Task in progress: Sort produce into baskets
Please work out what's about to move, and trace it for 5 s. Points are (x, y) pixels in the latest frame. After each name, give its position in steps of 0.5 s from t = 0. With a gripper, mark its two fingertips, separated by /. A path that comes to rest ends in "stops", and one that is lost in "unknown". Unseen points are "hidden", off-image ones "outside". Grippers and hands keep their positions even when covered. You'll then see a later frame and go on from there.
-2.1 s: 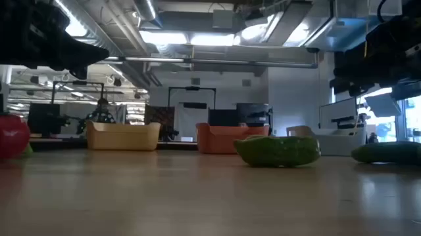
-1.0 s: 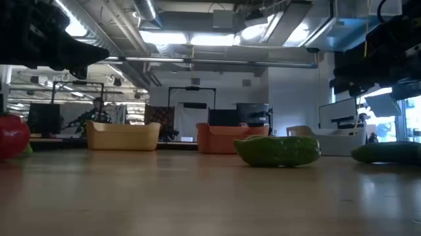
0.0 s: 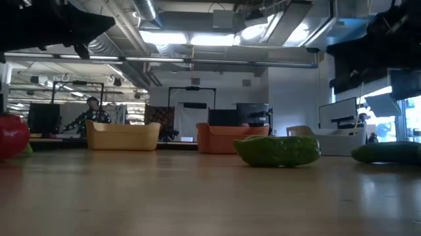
small yellow-green fruit: (257, 147) (257, 147) (257, 147) (257, 147) (257, 147) (257, 147) (257, 147) (258, 127) (242, 91) (224, 97) hidden
robot's left gripper: (117, 22)/(117, 22) (157, 29)/(157, 29) (211, 49)/(211, 49) (235, 74)/(241, 70) (250, 102)/(260, 98) (259, 131)/(267, 127) (256, 145)/(263, 144) (263, 130)/(268, 128) (239, 74)/(246, 71) (220, 98)/(228, 96) (218, 116)/(226, 114)
robot's right gripper: (326, 54)/(326, 54) (323, 49)/(323, 49) (323, 47)/(323, 47) (324, 43)/(324, 43) (324, 43)/(324, 43) (323, 50)/(323, 50) (323, 51)/(323, 51) stops

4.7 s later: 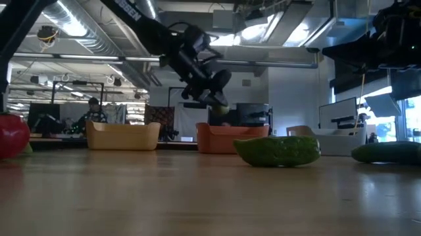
bumpy green gourd: (278, 151) (278, 151) (278, 151) (278, 151) (278, 151) (278, 151) (278, 151) (278, 151) (277, 151) (275, 149) (261, 117)
robot's left gripper: (218, 108)/(226, 106) (218, 116)/(228, 114) (222, 95)/(232, 91) (206, 52)/(211, 42) (145, 49)/(147, 31) (177, 63)/(180, 47) (233, 93)/(240, 82) (251, 117)/(258, 111) (267, 137)/(274, 135) (265, 148)/(271, 145) (261, 109)/(266, 104)
robot's right gripper: (322, 54)/(322, 54) (322, 54)/(322, 54) (322, 55)/(322, 55) (322, 55)/(322, 55) (322, 55)/(322, 55) (322, 55)/(322, 55) (322, 57)/(322, 57) (322, 57)/(322, 57) (322, 63)/(322, 63) (322, 66)/(322, 66) (322, 69)/(322, 69)

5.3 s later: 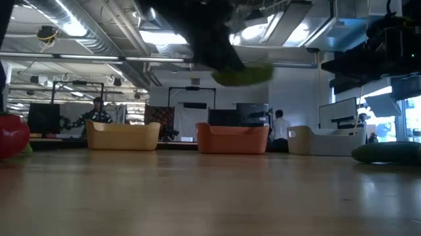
bumpy green gourd: (243, 74) (191, 71) (153, 88) (132, 114) (124, 128) hidden hidden hidden hidden hidden hidden
robot's left gripper: (233, 71)/(238, 67) (179, 60)/(184, 60) (138, 93)/(145, 95) (124, 112)/(132, 114) (122, 112)/(133, 115) (144, 93)/(152, 92) (116, 90)/(121, 87) (110, 85)/(113, 79) (82, 89)/(85, 81) (66, 86)/(67, 75) (22, 103)/(22, 99)

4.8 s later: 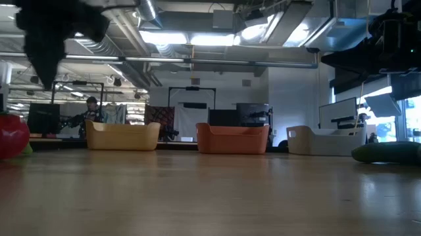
red tomato: (8, 136) (9, 136) (10, 136) (11, 136) (80, 101) (123, 97) (132, 108) (136, 120) (139, 133) (134, 135) (129, 135)
robot's left gripper: (43, 92)/(45, 82) (12, 117)/(12, 115) outside (5, 133)/(1, 133) (89, 96)/(92, 93) (124, 97)/(133, 97) (138, 104)/(149, 105) (129, 113)/(144, 114) (134, 99)/(147, 99) (107, 92)/(119, 91) (76, 84)/(92, 85)

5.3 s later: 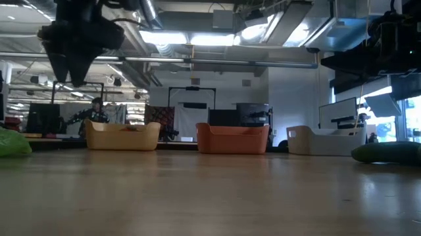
long light green vegetable: (8, 144) (8, 144) (8, 144) (8, 144) (17, 142) (57, 123) (131, 92) (196, 67) (225, 61) (248, 57) (248, 57)
robot's left gripper: (60, 83)/(74, 88) (41, 95)/(47, 107) outside/(0, 137) outside outside (82, 122)/(87, 124) (167, 88)/(173, 82) (209, 53)/(214, 44) (234, 44)/(240, 36) (250, 46)/(257, 37) (249, 47)/(257, 38)
robot's right gripper: (322, 65)/(322, 65) (322, 68)/(322, 68) (322, 68)/(322, 68) (322, 68)/(322, 68) (322, 68)/(322, 68) (322, 68)/(322, 68) (323, 64)/(323, 64) (325, 55)/(320, 67) (312, 43)/(308, 60) (284, 40)/(282, 55) (249, 53)/(250, 65)

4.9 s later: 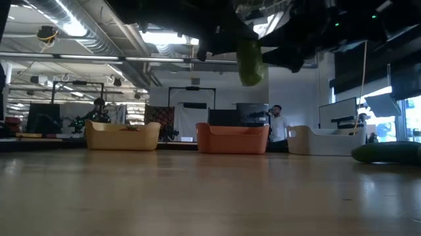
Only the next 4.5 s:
long light green vegetable: (250, 57) (249, 54) (253, 50) (255, 49) (285, 54) (301, 85) (308, 115) (312, 128) hidden hidden
robot's left gripper: (250, 47)/(257, 38) (252, 41)/(260, 30) (254, 35)/(262, 24) (249, 40)/(260, 24) (230, 71)/(242, 59) stops
robot's right gripper: (256, 48)/(255, 62) (242, 52)/(245, 63) (243, 52)/(243, 58) (246, 52)/(246, 57) (281, 61)/(285, 60) (296, 92)/(302, 91) (306, 126)/(311, 124) (306, 136)/(314, 134) (302, 120)/(313, 119) (306, 92)/(312, 93)

